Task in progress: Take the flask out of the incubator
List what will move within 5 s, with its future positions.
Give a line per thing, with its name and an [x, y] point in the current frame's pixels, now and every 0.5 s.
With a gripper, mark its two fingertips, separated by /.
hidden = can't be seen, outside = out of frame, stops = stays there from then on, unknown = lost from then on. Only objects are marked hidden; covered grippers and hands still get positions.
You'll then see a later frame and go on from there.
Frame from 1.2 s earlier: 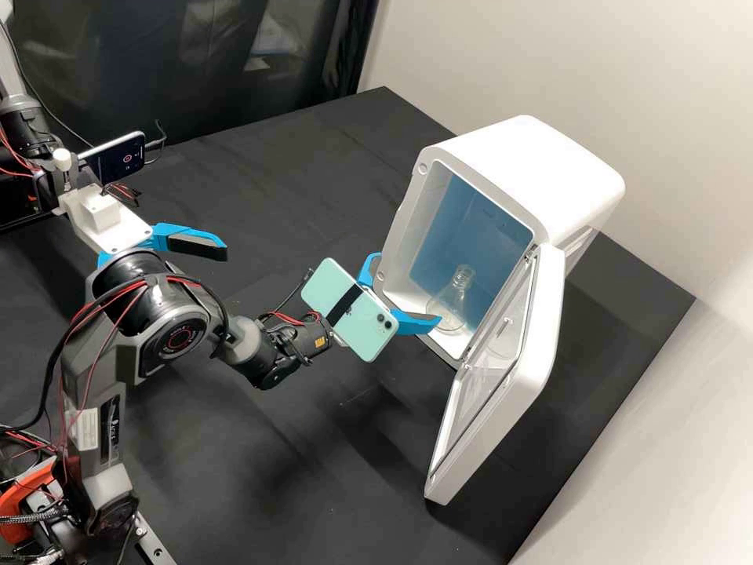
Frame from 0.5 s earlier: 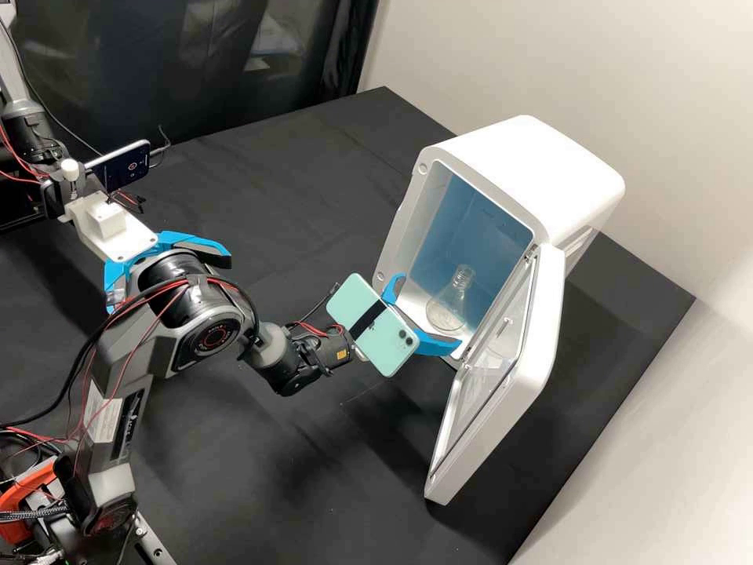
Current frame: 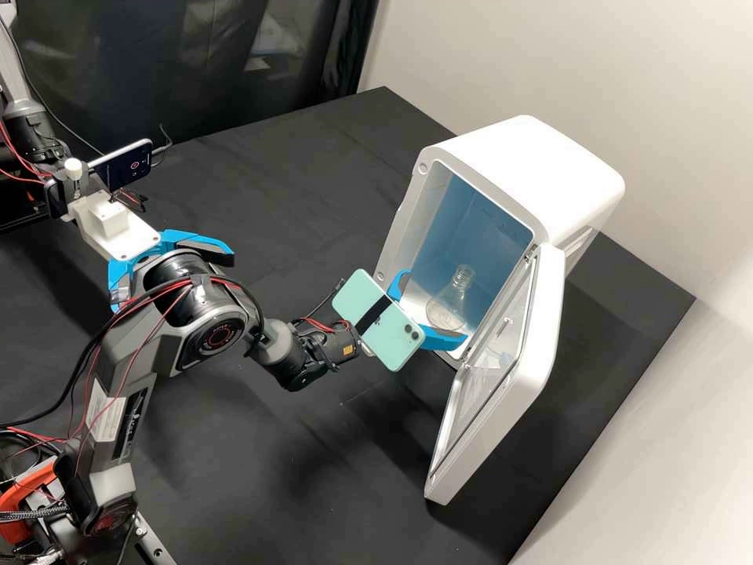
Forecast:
robot's right gripper: [458, 339]/[415, 285] [472, 341]/[428, 290] [472, 339]/[428, 291] [472, 337]/[429, 288] [472, 330]/[430, 279] [467, 315]/[424, 264] [472, 325]/[431, 275] [473, 329]/[433, 281] [477, 330]/[435, 286] [468, 327]/[444, 301] [469, 331]/[445, 306]

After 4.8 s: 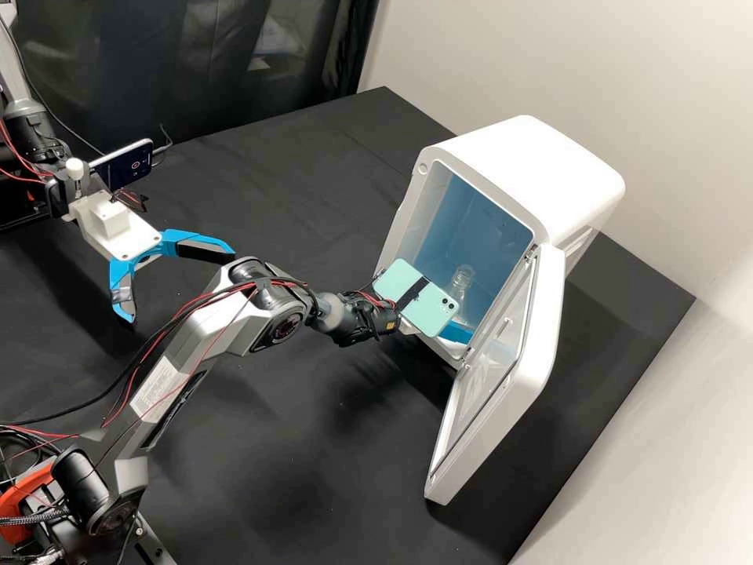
clear glass conical flask: [451, 300] [451, 300] [458, 307] [461, 311] [458, 310] [459, 298] [443, 296] [410, 295] [373, 296] [341, 312] [316, 331]
robot's left gripper: [124, 308]/[222, 250] [123, 309]/[221, 251] [123, 309]/[221, 251] [123, 309]/[221, 251] [123, 309]/[221, 251] [123, 309]/[221, 251] [123, 309]/[221, 251] [124, 308]/[222, 251] [131, 302]/[226, 244] [135, 296]/[228, 239] [134, 295]/[227, 237]
robot's right gripper: [468, 327]/[444, 301] [469, 331]/[445, 306] [472, 334]/[449, 308] [473, 335]/[450, 309] [473, 331]/[449, 304] [477, 320]/[452, 292] [445, 322]/[422, 293] [410, 314]/[382, 286] [372, 323]/[342, 297] [338, 350]/[308, 326] [327, 355]/[296, 332]

